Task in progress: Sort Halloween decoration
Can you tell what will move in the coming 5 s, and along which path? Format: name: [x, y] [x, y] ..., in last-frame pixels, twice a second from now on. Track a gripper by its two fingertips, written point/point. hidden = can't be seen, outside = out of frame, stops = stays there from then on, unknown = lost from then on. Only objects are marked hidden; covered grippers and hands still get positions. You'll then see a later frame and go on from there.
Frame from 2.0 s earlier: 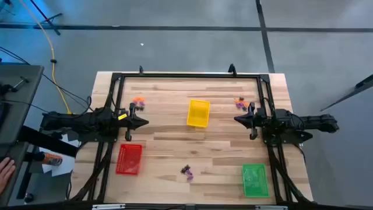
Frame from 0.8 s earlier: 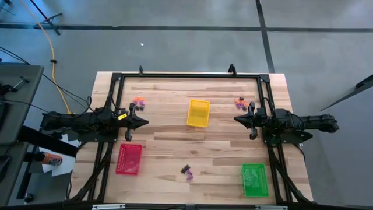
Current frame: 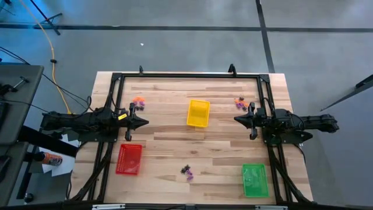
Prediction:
purple toy spider: [238, 105] [238, 105] [238, 105] hidden hidden hidden hidden hidden [238, 106] hidden [218, 89]
robot's left gripper: [149, 123]/[149, 123] [149, 123]/[149, 123] [149, 123]/[149, 123] [149, 123]/[149, 123] [149, 123]/[149, 123] [149, 123]/[149, 123] [149, 123]/[149, 123] [149, 123]/[149, 123] [149, 123]/[149, 123] [147, 120]/[147, 120] [145, 108]/[145, 108]
robot's right gripper: [234, 119]/[234, 119] [234, 119]/[234, 119] [234, 117]/[234, 117] [250, 95]/[250, 95] [240, 98]/[243, 97] [238, 105]/[245, 104] [236, 107]/[242, 106] [232, 109]/[238, 107] [234, 107]/[238, 107] [236, 105]/[236, 105] [226, 96]/[226, 95]

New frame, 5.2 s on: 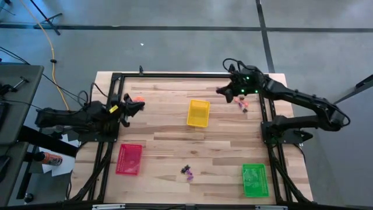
purple toy spider: [218, 89] [211, 97] [203, 104] [196, 111] [196, 113] [196, 111] hidden hidden hidden hidden hidden
robot's left gripper: [146, 103]/[146, 103] [175, 102]/[175, 103] [175, 106]/[174, 113] [171, 111]/[170, 119] [171, 110]/[170, 118] [171, 109]/[170, 116] stops
robot's right gripper: [217, 91]/[217, 91] [206, 102]/[206, 102] [205, 112]/[204, 111] [195, 113]/[195, 113] [195, 115]/[195, 114] [195, 110]/[195, 110] [200, 108]/[201, 108] [200, 116]/[200, 116] [199, 118]/[199, 118] stops

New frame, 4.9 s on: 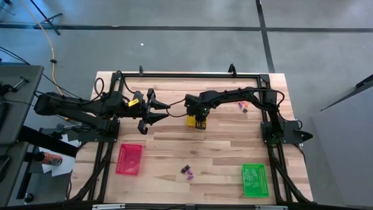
robot's left gripper: [170, 108]/[169, 115] [170, 108]/[169, 115] [170, 107]/[169, 114] [171, 106]/[170, 114] [171, 106]/[171, 113] [171, 103]/[172, 109] [145, 95]/[148, 100] [142, 102]/[143, 107] [140, 101]/[140, 106] [142, 99]/[143, 104] [144, 101]/[144, 102]
robot's right gripper: [198, 120]/[198, 118] [196, 119]/[196, 113] [202, 115]/[203, 108] [206, 111]/[206, 102] [206, 117]/[206, 107] [206, 116]/[206, 107] [206, 112]/[206, 103] [206, 108]/[207, 100] stops

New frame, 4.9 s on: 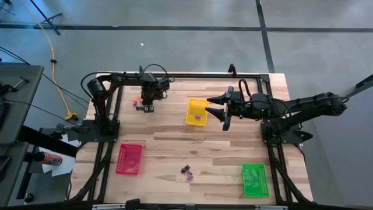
purple toy spider: [141, 103] [139, 102] [138, 102] [138, 103] [138, 103] [138, 103] hidden hidden [177, 112] [182, 110] [189, 108]
robot's left gripper: [144, 101]/[144, 103] [143, 100]/[144, 101] [141, 97]/[144, 101] [133, 103]/[138, 106] [136, 102]/[142, 104] [137, 103]/[142, 105] [140, 104]/[140, 104] [160, 87]/[160, 87] [176, 107]/[176, 108] [181, 114]/[181, 115] [187, 108]/[187, 108]

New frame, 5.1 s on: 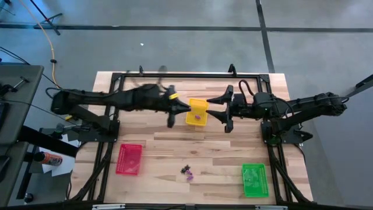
robot's left gripper: [191, 108]/[191, 108] [198, 110]/[198, 110] [198, 113]/[198, 113] [195, 113]/[195, 113] [194, 111]/[194, 114] [194, 103]/[195, 110] [184, 92]/[185, 100] [175, 103]/[176, 111] stops
robot's right gripper: [206, 110]/[207, 100] [207, 105]/[209, 96] [207, 105]/[208, 96] [207, 106]/[208, 97] [207, 106]/[208, 97] [207, 106]/[208, 97] [207, 106]/[208, 96] [207, 106]/[208, 97] [206, 105]/[207, 98] [193, 158]/[191, 149] [186, 180]/[183, 172]

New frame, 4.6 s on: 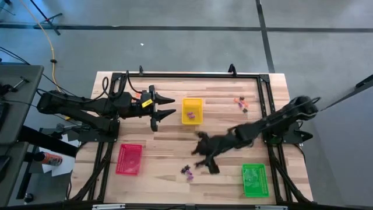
purple toy spider: [190, 177] hidden hidden hidden hidden hidden [224, 143] [210, 128] [198, 114] [195, 107] [194, 106]
robot's right gripper: [195, 165]/[192, 156] [185, 181]/[183, 173] [194, 184]/[191, 176] [192, 186]/[189, 178] [193, 181]/[191, 178] [199, 175]/[199, 175] [225, 149]/[225, 149] [207, 129]/[207, 129] [196, 107]/[196, 106] stops

